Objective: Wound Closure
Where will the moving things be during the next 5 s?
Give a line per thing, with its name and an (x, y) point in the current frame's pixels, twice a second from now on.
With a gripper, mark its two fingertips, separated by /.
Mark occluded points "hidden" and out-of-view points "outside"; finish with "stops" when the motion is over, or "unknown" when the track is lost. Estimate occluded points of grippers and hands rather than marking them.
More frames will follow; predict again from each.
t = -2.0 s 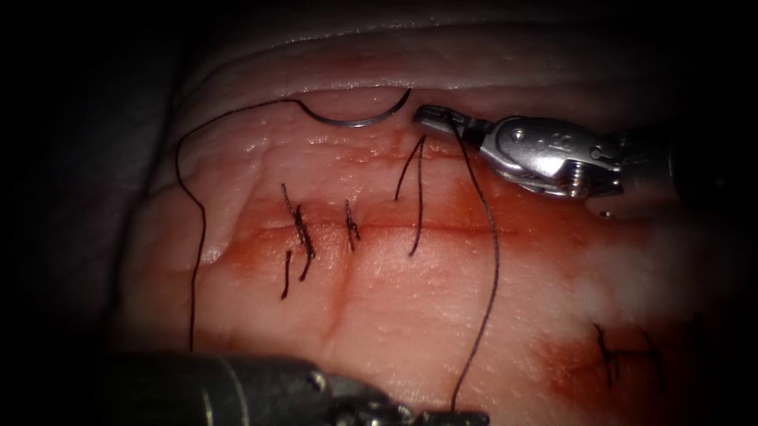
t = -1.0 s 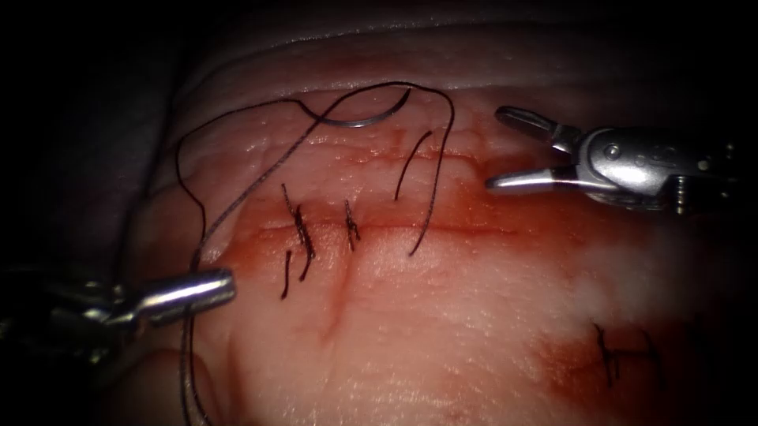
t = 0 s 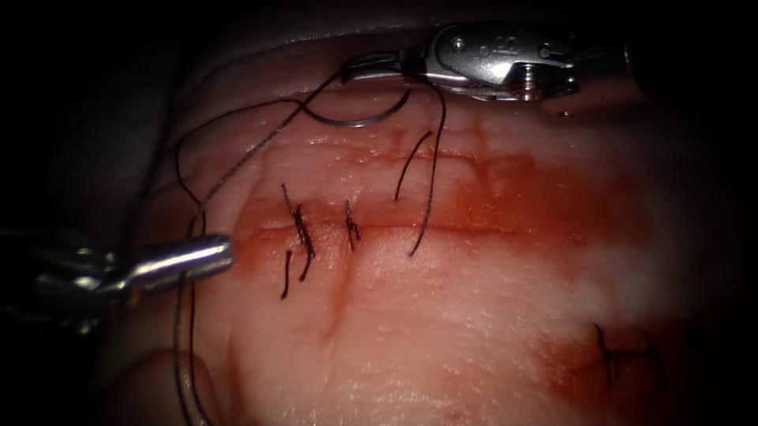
black suture thread: (287, 211) (302, 211) (308, 225) (309, 236) (309, 240) (309, 232) (309, 228) (306, 237) (310, 258) (315, 263) (319, 262)
left gripper: (229, 243)/(231, 259) (290, 131)/(293, 146) (342, 153)/(343, 166) (367, 187)/(368, 202) (389, 177)/(391, 191) (409, 106)/(411, 120) (411, 80)/(411, 94) (387, 101)/(387, 115) (375, 198)/(374, 211) (419, 250)/(418, 263) (444, 215)/(443, 228)
right gripper: (345, 64)/(342, 77) (321, 114)/(322, 124) (320, 96)/(320, 112) (324, 98)/(325, 147) (341, 113)/(340, 182) (364, 149)/(365, 214) (370, 180)/(375, 231) (373, 199)/(374, 232) (387, 130)/(383, 159) (403, 146)/(390, 203) (426, 154)/(400, 198)

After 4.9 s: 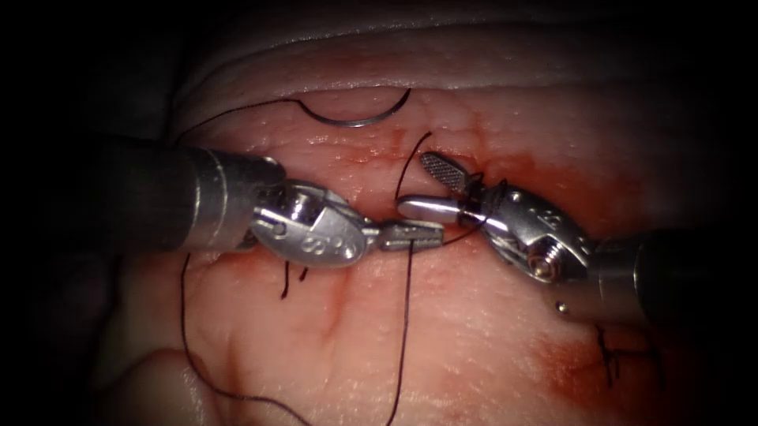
black suture thread: (320, 263) (316, 258) (309, 252) (304, 231) (307, 193) (309, 172) (310, 163) (314, 156) (315, 153) stops
left gripper: (443, 230)/(442, 243) (440, 184)/(439, 197) (421, 161)/(420, 174) (403, 100)/(402, 112) (399, 30)/(398, 40) outside outside outside outside outside outside
right gripper: (423, 159)/(398, 205) (415, 141)/(397, 168) (390, 156)/(385, 165) (392, 205)/(386, 214) (398, 243)/(390, 250) (400, 264)/(391, 271) (399, 273)/(390, 282) (402, 298)/(392, 305) (394, 298)/(385, 305) (392, 304)/(379, 314) (395, 303)/(377, 320)

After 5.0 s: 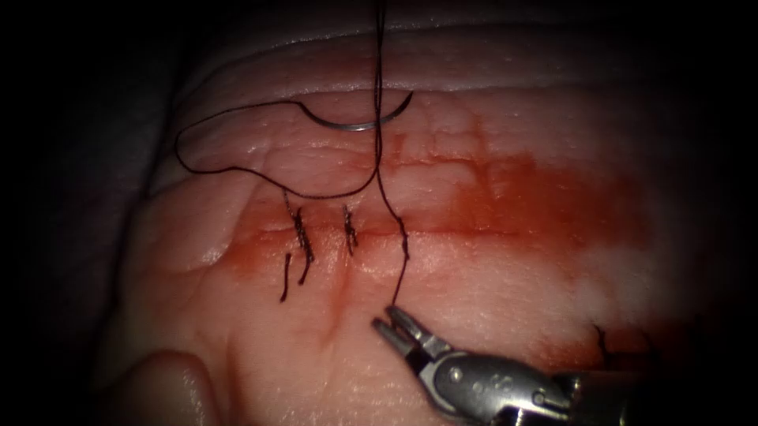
black suture thread: (310, 151) (305, 151) (306, 165) (312, 183) (315, 191) (317, 195) (320, 196) stops
left gripper: outside outside (343, 93)/(338, 109) (354, 209)/(348, 227) (358, 244)/(353, 260) (360, 234)/(356, 248) (353, 197)/(350, 212) (358, 196)/(355, 211) (346, 198)/(342, 211) stops
right gripper: (390, 309)/(374, 322) (464, 234)/(418, 290) (446, 190)/(421, 224) (376, 144)/(371, 155) (340, 128)/(339, 139) (328, 143)/(330, 155) (361, 239)/(369, 249) (361, 269)/(369, 278) (350, 267)/(389, 308) (374, 278)/(422, 322) (385, 282)/(433, 323)

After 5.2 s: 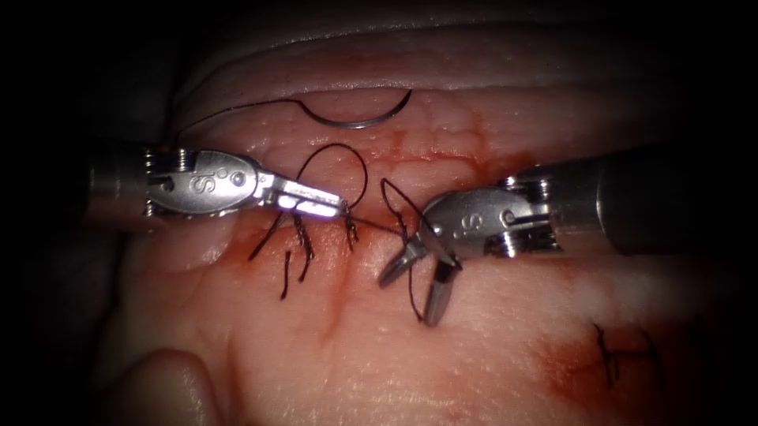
black suture thread: (321, 201) (320, 201) (315, 216) (312, 235) (311, 245) (309, 249) (308, 254) (308, 254) (308, 254) (302, 248) (294, 225)
left gripper: (341, 201)/(338, 214) (342, 224)/(339, 238) (351, 311)/(346, 325) outside outside outside outside outside outside (398, 220)/(390, 241) (412, 98)/(407, 117)
right gripper: (381, 284)/(430, 324) (385, 292)/(393, 301) (381, 240)/(388, 249) (393, 203)/(398, 213) (399, 188)/(402, 198) (394, 179)/(396, 189) (389, 171)/(390, 181) (399, 141)/(399, 172) (418, 117)/(419, 167) (409, 168)/(409, 180) (356, 193)/(355, 206)

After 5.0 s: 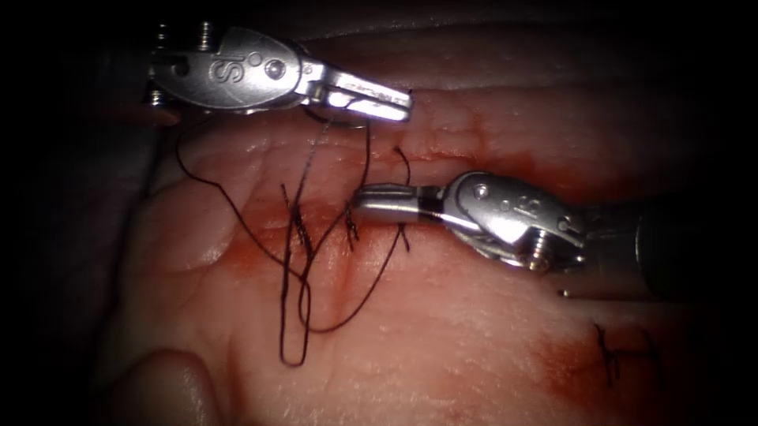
black suture thread: (294, 225) (291, 222) (294, 222) (298, 220) (303, 230) (304, 232) (305, 234) (306, 237) (303, 230) (301, 224) (303, 185)
left gripper: (412, 98)/(407, 117) (409, 91)/(404, 109) (399, 89)/(394, 105) (360, 103)/(356, 118) (364, 180)/(359, 193) (378, 198)/(373, 211) (392, 217)/(387, 230) (406, 235)/(402, 248) (388, 204)/(384, 217) (371, 173)/(367, 185) (368, 68)/(365, 79)
right gripper: (356, 193)/(355, 206) (297, 188)/(296, 201) (283, 161)/(281, 175) (323, 160)/(321, 174) (381, 114)/(378, 124) (388, 122)/(380, 134) (396, 130)/(382, 144) (403, 138)/(384, 154) (392, 144)/(379, 157) (381, 149)/(375, 159) (383, 178)/(378, 187)

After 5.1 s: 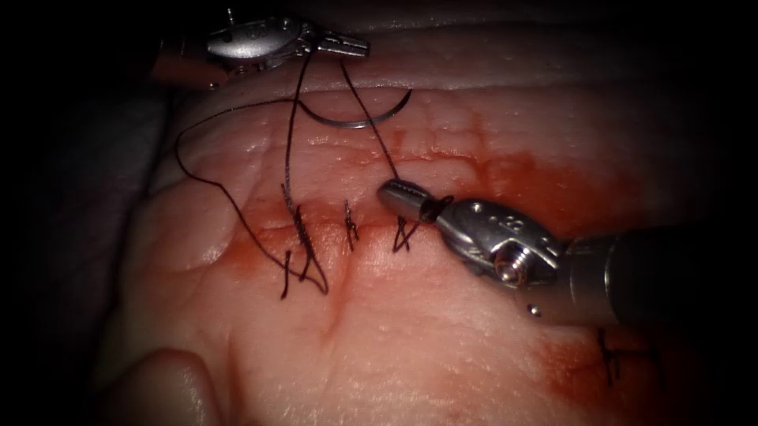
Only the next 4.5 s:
black suture thread: (303, 175) (308, 151) (310, 142) (309, 141) (309, 140) (308, 140) (296, 142) (290, 147) (276, 157) (261, 167)
left gripper: (368, 44)/(366, 54) outside outside outside outside outside outside (320, 0)/(317, 7) (298, 20)/(295, 33) (276, 40)/(273, 60)
right gripper: (384, 185)/(379, 194) (384, 205)/(379, 215) (392, 196)/(386, 207) (392, 215)/(385, 225) (392, 234)/(384, 243) (392, 248)/(383, 257) (441, 240)/(412, 280) (435, 218)/(407, 257) (418, 196)/(385, 240) (401, 175)/(363, 224)

